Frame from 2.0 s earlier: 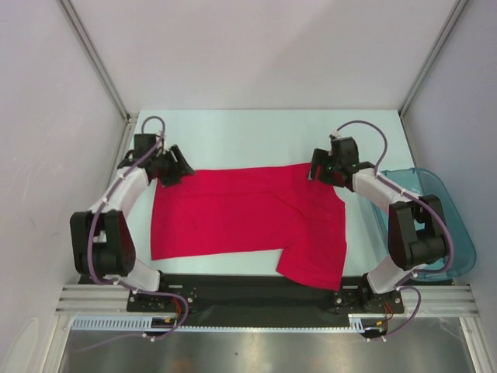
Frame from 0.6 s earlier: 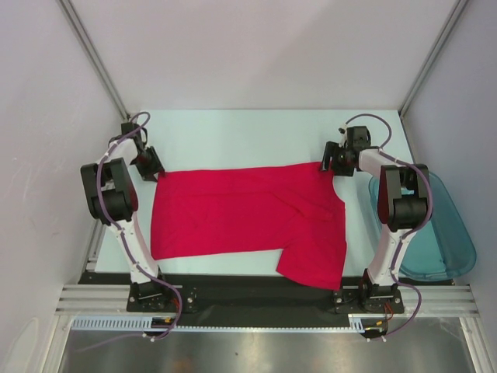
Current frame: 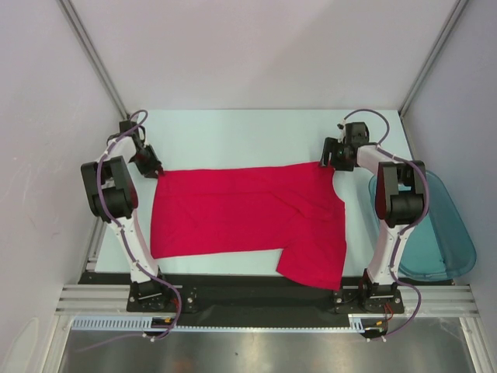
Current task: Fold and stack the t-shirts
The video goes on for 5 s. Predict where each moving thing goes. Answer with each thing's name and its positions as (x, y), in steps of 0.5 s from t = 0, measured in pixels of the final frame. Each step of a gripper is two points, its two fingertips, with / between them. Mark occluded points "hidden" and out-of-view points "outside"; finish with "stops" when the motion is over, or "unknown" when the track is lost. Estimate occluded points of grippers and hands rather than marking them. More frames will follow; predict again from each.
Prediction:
red t-shirt: (256, 216) (256, 215) (255, 196) (255, 187) stops
robot's left gripper: (160, 177)/(163, 175) (162, 175)/(162, 175) (165, 157)/(165, 157) (140, 152)/(151, 142) (145, 222)/(155, 210) (150, 227)/(157, 217) (154, 223)/(159, 216) (160, 217)/(160, 217) (159, 217)/(159, 217) (159, 216)/(159, 216) (154, 208)/(154, 208)
robot's right gripper: (321, 166)/(336, 169) (327, 166)/(327, 166) (326, 151)/(326, 151) (332, 135)/(346, 141) (298, 168)/(318, 170) (309, 194)/(328, 196) (315, 200)/(334, 202) (324, 225)/(339, 232) (325, 237)/(335, 242) (334, 239)/(334, 239) (337, 211)/(337, 211)

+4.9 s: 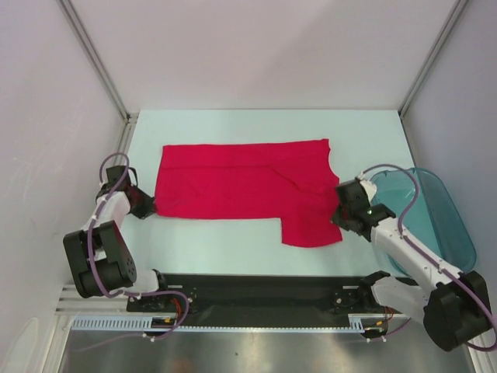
red t-shirt: (254, 186) (251, 174) (248, 167) stops
robot's left gripper: (155, 210)/(155, 210) (152, 183)/(152, 183) (156, 178)/(156, 178) (158, 175)/(158, 175) (160, 176)/(160, 176) (151, 176)/(157, 169) (160, 167)/(166, 161) (175, 182)/(180, 177) stops
robot's right gripper: (336, 220)/(336, 220) (334, 173)/(334, 173) (330, 147)/(330, 147) (327, 143)/(327, 143) (326, 138)/(326, 138) (327, 137)/(330, 138) (308, 143)/(317, 145) (260, 164)/(272, 163) (261, 170)/(271, 161) (267, 167)/(272, 162) (273, 162)/(275, 160)

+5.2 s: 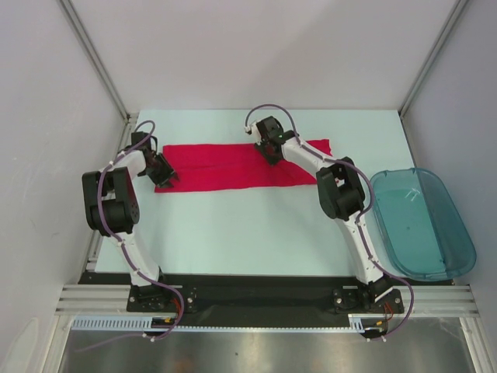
red t-shirt: (246, 166) (246, 166) (246, 166) (246, 166) (246, 166) (248, 164) (254, 161) (258, 157) stops
robot's left gripper: (173, 185)/(179, 180) (167, 181)/(173, 176) (214, 167)/(223, 163) (222, 168)/(232, 164) (213, 165)/(222, 161) (206, 164)/(215, 160) (196, 169)/(206, 164) (186, 203)/(200, 198) (177, 215)/(189, 206) (179, 211)/(187, 201) (184, 203)/(185, 201)
robot's right gripper: (273, 162)/(276, 159) (272, 158)/(283, 152) (314, 156)/(328, 159) (322, 178)/(336, 184) (327, 182)/(336, 195) (326, 175)/(331, 185) (338, 153)/(339, 155) (342, 125)/(351, 135) (351, 135)/(364, 145) (340, 147)/(353, 156) (340, 151)/(354, 160)

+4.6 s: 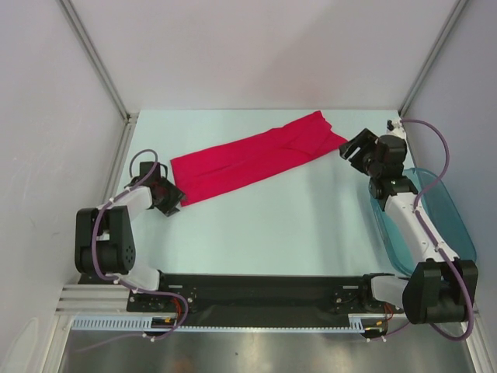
red t-shirt: (259, 157) (259, 157) (262, 168) (268, 185) (268, 192) (268, 191) stops
robot's left gripper: (178, 209)/(185, 200) (185, 202)/(185, 202) (212, 229)/(212, 229) (245, 267)/(247, 266) (247, 262)/(262, 266) (216, 200)/(236, 199) (203, 217)/(224, 214) (200, 236)/(216, 232) (202, 238)/(215, 234) (204, 236)/(213, 233) (206, 236)/(211, 234)
robot's right gripper: (341, 146)/(354, 156) (341, 150)/(354, 160) (335, 157)/(349, 167) (329, 140)/(340, 149) (326, 142)/(336, 150) (325, 134)/(327, 136) (314, 119)/(320, 125) (346, 137)/(354, 146) (300, 210)/(311, 216) (270, 258)/(280, 263) (262, 262)/(270, 267)

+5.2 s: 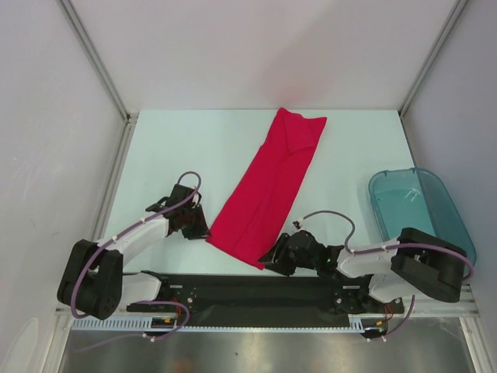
red t-shirt: (269, 188) (273, 188) (281, 200) (284, 204) (284, 190) (284, 181) (284, 176) (283, 170) stops
robot's left gripper: (207, 236)/(210, 235) (219, 242)/(219, 242) (245, 268)/(245, 268) (257, 273)/(257, 273) (262, 232)/(262, 232) (257, 186)/(257, 186) (257, 170)/(257, 170) (257, 169)/(257, 169) (257, 165)/(257, 165) (245, 164)/(255, 159) (254, 166)/(264, 164)
robot's right gripper: (259, 261)/(265, 266) (276, 261)/(276, 261) (307, 271)/(307, 271) (316, 274)/(316, 274) (317, 243)/(317, 243) (311, 191)/(311, 191) (312, 177)/(312, 177) (312, 172)/(312, 172) (313, 170)/(313, 170) (322, 162)/(326, 165) (305, 175)/(311, 176)

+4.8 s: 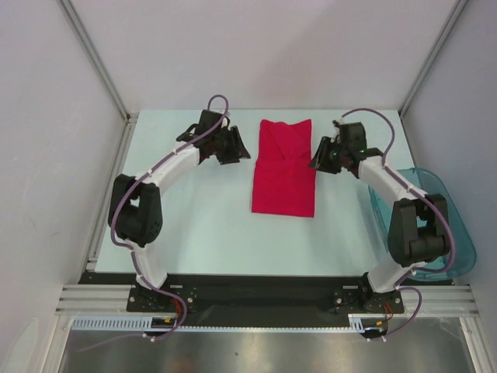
robot's left gripper: (241, 161)/(250, 157) (259, 162)/(269, 161) (269, 170)/(273, 169) (260, 160)/(266, 157) (251, 162)/(261, 159) (269, 207)/(275, 206) (251, 212)/(257, 210) (239, 225)/(250, 219) (249, 216)/(255, 208) (248, 211)/(251, 204) (248, 212)/(251, 203)
robot's right gripper: (310, 166)/(317, 168) (318, 175)/(323, 177) (311, 168)/(311, 168) (318, 156)/(318, 157) (310, 165)/(314, 167) (288, 204)/(291, 206) (311, 210)/(314, 212) (316, 222)/(322, 230) (311, 215)/(316, 225) (308, 210)/(311, 218) (309, 211)/(311, 218)

